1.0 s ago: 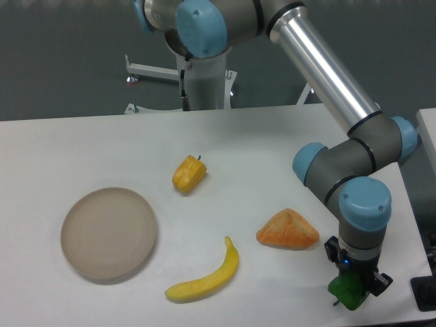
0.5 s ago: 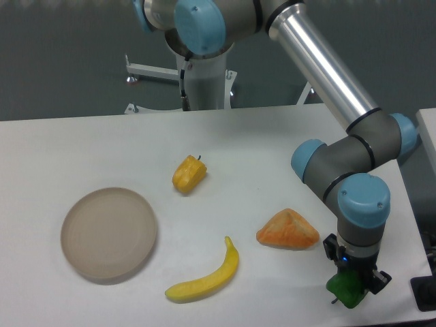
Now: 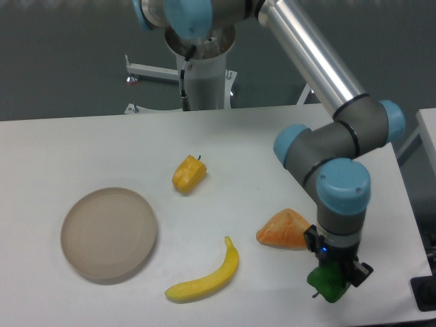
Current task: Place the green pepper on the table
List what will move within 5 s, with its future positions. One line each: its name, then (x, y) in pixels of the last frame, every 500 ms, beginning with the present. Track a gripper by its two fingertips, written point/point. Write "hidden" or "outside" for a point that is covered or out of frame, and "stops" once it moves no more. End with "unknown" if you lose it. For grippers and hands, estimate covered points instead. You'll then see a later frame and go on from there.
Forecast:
green pepper: (328, 281) (299, 250) (289, 210) (281, 180) (267, 172) (255, 169) (249, 169) (245, 170) stops
gripper: (343, 281)/(328, 269) (310, 253)/(296, 240) (301, 212)/(290, 199) (294, 181)/(286, 168) (278, 175)/(270, 162) (262, 173)/(255, 160) (257, 173)/(249, 161) (254, 174)/(247, 161) stops

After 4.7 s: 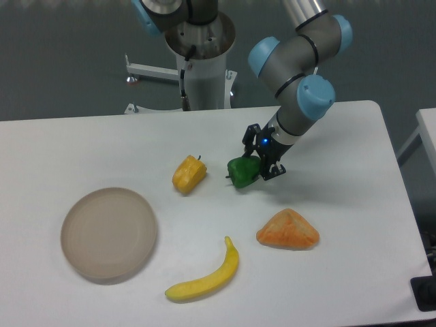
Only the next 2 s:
gripper: (254, 175)/(246, 162) (253, 177)/(246, 163) (255, 179)/(245, 162) (259, 182)/(245, 157) (284, 183)/(266, 154)

